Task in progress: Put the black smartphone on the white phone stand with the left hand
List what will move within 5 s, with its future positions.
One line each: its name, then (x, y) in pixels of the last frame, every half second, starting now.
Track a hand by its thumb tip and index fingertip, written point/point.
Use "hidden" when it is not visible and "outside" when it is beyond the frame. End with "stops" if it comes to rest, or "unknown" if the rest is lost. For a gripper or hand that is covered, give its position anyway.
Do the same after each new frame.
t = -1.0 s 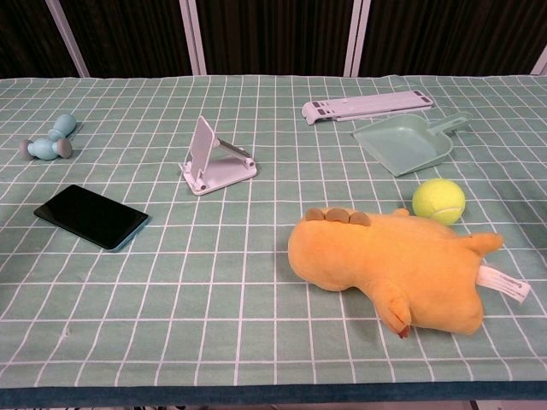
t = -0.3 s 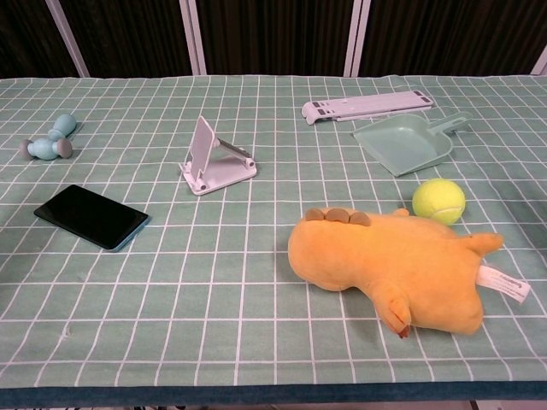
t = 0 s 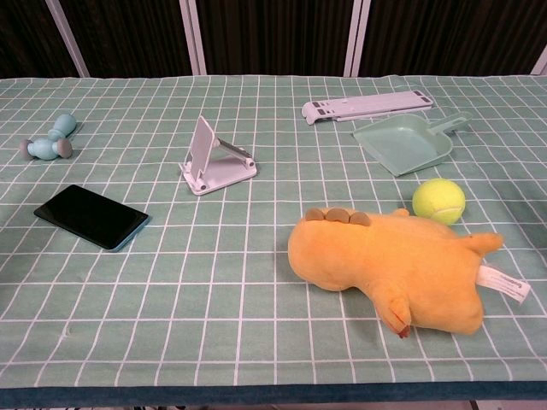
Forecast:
black smartphone: (91, 217) (91, 217) (91, 217) (91, 217) (91, 217) (91, 217) (89, 218) (86, 220) (88, 219) (97, 203) (123, 152)
left five-fingered robot hand: outside outside (0, 184)/(25, 128) (6, 210)/(81, 155) (32, 232)/(105, 178) (51, 240)/(116, 193) (57, 240)/(114, 201) (59, 237)/(111, 202) (60, 236)/(112, 200) (70, 222)/(116, 183) (101, 179)/(128, 135)

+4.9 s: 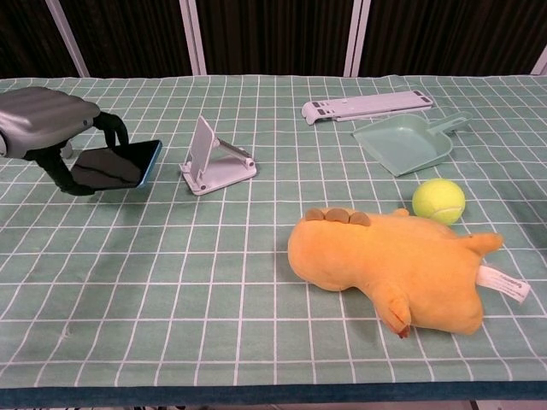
black smartphone: (116, 166) (150, 97) (180, 105) (195, 108) (197, 115) (202, 123) (201, 124) (202, 127) stops
left five-fingered robot hand: (91, 191)/(125, 145) (143, 131)/(142, 94) (182, 134)/(174, 98) (200, 134)/(189, 99) (202, 139)/(191, 104) (206, 145)/(195, 112) (204, 147)/(194, 113) (201, 150)/(192, 114) (195, 148)/(185, 107) (174, 112)/(157, 76) outside

